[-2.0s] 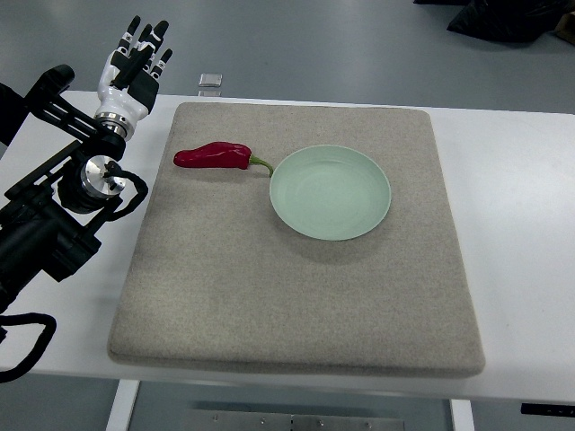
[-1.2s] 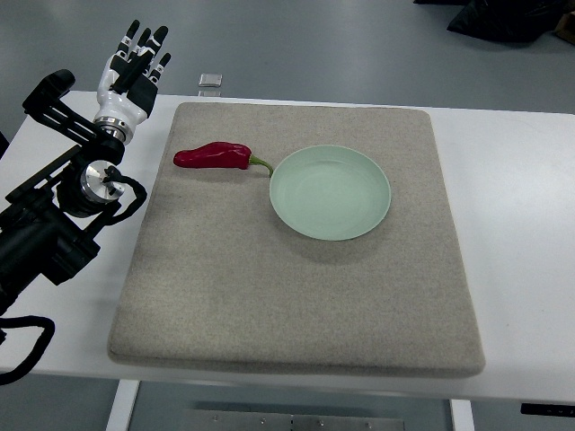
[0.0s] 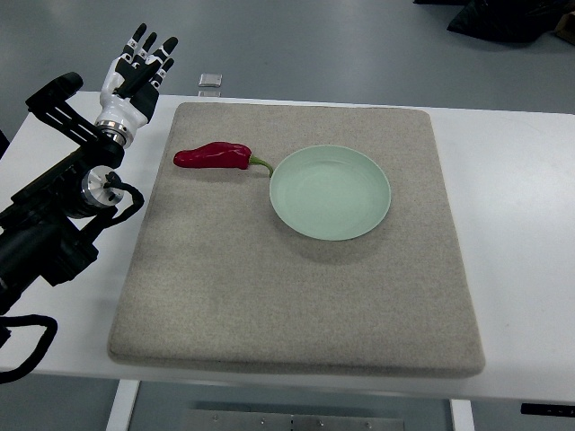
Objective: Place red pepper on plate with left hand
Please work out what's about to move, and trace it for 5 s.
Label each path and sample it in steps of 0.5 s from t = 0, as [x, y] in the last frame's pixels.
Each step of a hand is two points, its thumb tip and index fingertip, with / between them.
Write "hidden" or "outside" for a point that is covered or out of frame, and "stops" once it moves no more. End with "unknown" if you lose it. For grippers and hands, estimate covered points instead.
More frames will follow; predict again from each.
black and white robot hand: [175, 40]/[145, 25] [199, 34]/[166, 11] [245, 80]/[220, 13] [233, 108]/[222, 44] [220, 136]/[225, 75] [211, 161]/[228, 104] [220, 170]/[238, 122] [229, 169]/[246, 132] [227, 167]/[242, 135] [228, 167]/[242, 139] [229, 167]/[243, 144]

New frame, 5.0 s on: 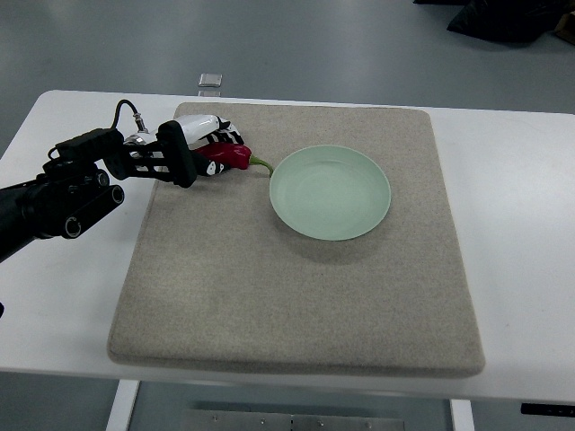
red pepper: [220, 156] [221, 157] [234, 148] [267, 136] [304, 140] [348, 164] [349, 189] [347, 187] [349, 186] [352, 192] [354, 196]
light green plate: [331, 192] [331, 192] [339, 196] [356, 203] stops
black and white robot hand: [229, 167]/[243, 144] [230, 167]/[242, 145] [243, 159]/[254, 136] [273, 147]/[287, 124] [307, 152]/[324, 127] [350, 177]/[369, 153] [353, 199]/[371, 179] [351, 199]/[368, 177] [350, 188]/[364, 155] [344, 170]/[352, 109] [313, 128]/[300, 57]

